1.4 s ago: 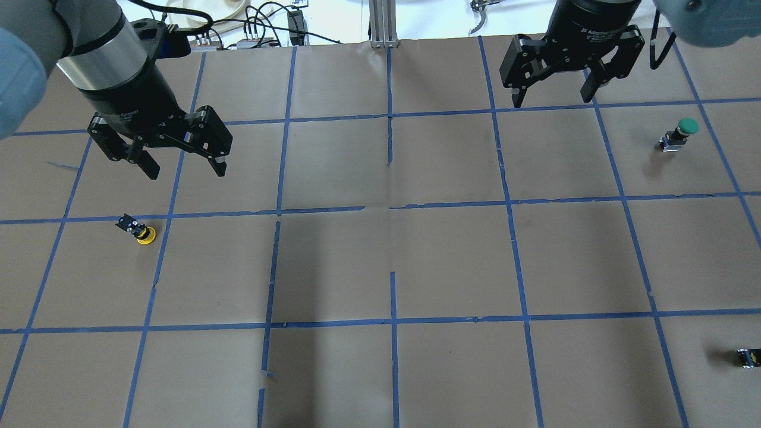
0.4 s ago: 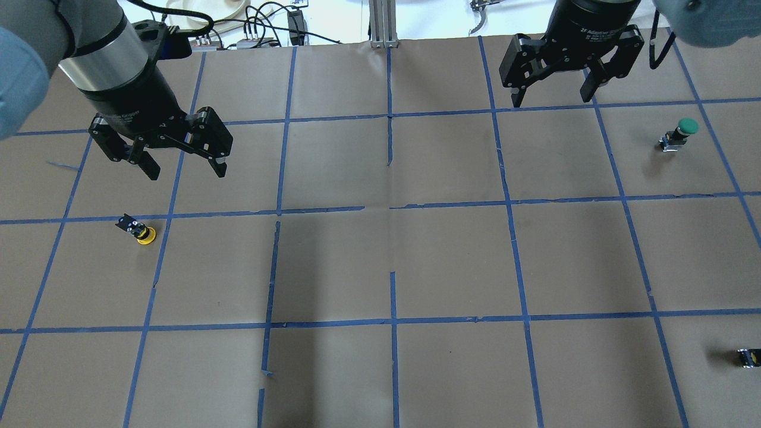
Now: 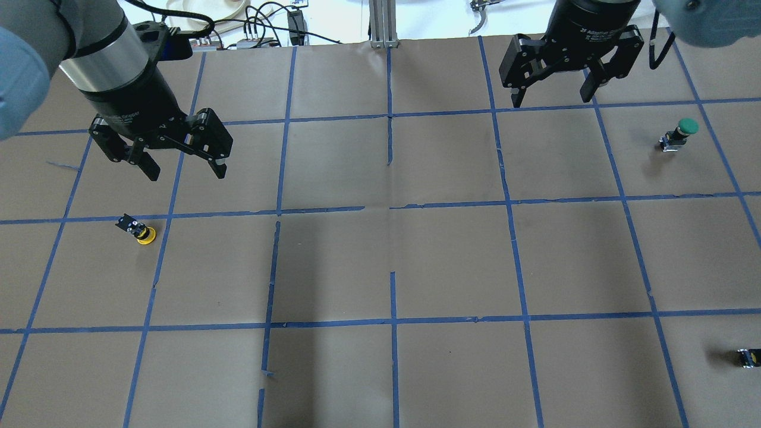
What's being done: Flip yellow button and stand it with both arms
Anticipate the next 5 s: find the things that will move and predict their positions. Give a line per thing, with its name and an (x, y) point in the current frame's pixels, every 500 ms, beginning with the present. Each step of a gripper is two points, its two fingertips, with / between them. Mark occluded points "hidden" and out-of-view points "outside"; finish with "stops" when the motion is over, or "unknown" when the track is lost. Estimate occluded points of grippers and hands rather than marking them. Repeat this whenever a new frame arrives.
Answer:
robot's left gripper: (158, 177)/(220, 174) (159, 176)/(220, 174) (159, 176)/(221, 173) (158, 175)/(220, 172) (154, 164)/(213, 159) (107, 154)/(160, 144) (68, 183)/(114, 167) (81, 222)/(124, 202) (97, 238)/(137, 212) (105, 241)/(143, 214) (107, 241)/(145, 215)

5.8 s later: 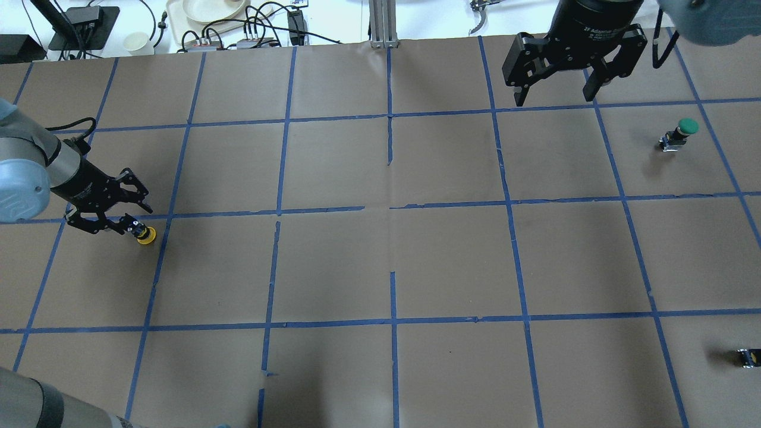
yellow push button: (138, 231) (145, 222) (153, 200) (210, 155) (267, 114) (339, 75) (394, 48) (417, 50) (428, 57) (433, 61) (434, 58)
robot's left gripper: (123, 234)/(151, 211) (133, 225)/(146, 215) (137, 202)/(150, 192) (184, 152)/(195, 138) (259, 115)/(266, 95) (343, 78)/(345, 55) (388, 55)/(387, 31) (409, 63)/(406, 40) (415, 70)/(412, 47) (422, 74)/(419, 51) (422, 74)/(420, 50)
robot's right gripper: (521, 101)/(584, 97) (520, 102)/(583, 97) (524, 92)/(587, 91) (556, 83)/(618, 94) (622, 92)/(677, 124) (614, 85)/(651, 145) (561, 39)/(579, 114) (488, 12)/(500, 89) (441, 24)/(453, 95) (433, 27)/(445, 93) (430, 48)/(436, 79)

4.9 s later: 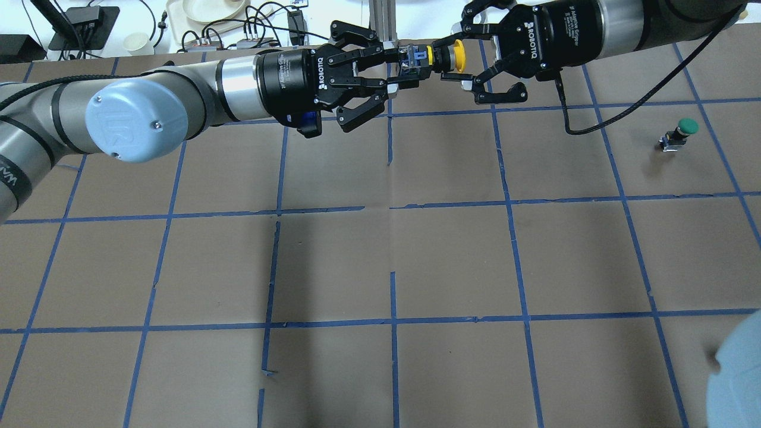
yellow push button: (434, 58) (436, 57) (447, 53) (495, 78) (561, 144) (617, 170) (677, 188) (709, 210) (719, 227) (718, 235) (714, 237)
robot's left gripper: (422, 74)/(420, 50) (422, 77)/(419, 48) (411, 85)/(405, 24) (349, 143)/(364, 84) (236, 155)/(277, 115) (144, 136)/(204, 121) (126, 138)/(190, 129) (130, 153)/(193, 152) (129, 154)/(191, 150) (130, 157)/(191, 153) (142, 157)/(203, 155)
robot's right gripper: (430, 46)/(436, 79) (431, 49)/(436, 77) (440, 42)/(445, 70) (492, 65)/(501, 89) (554, 136)/(571, 145) (619, 163)/(637, 164) (676, 173)/(693, 171) (703, 204)/(719, 199) (712, 221)/(728, 215) (712, 226)/(728, 221) (710, 227)/(727, 222)

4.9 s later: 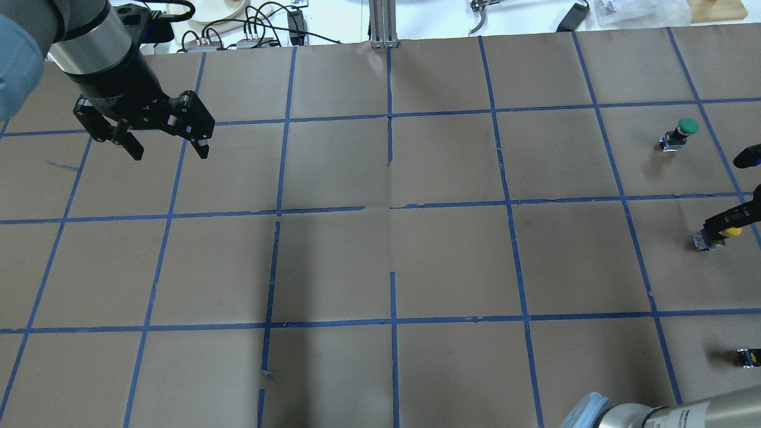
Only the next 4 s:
robot's right gripper: (710, 228)/(727, 223) (710, 217)/(751, 206) (735, 161)/outside (725, 121)/outside (587, 127)/(651, 122) (512, 124)/(578, 120) stops

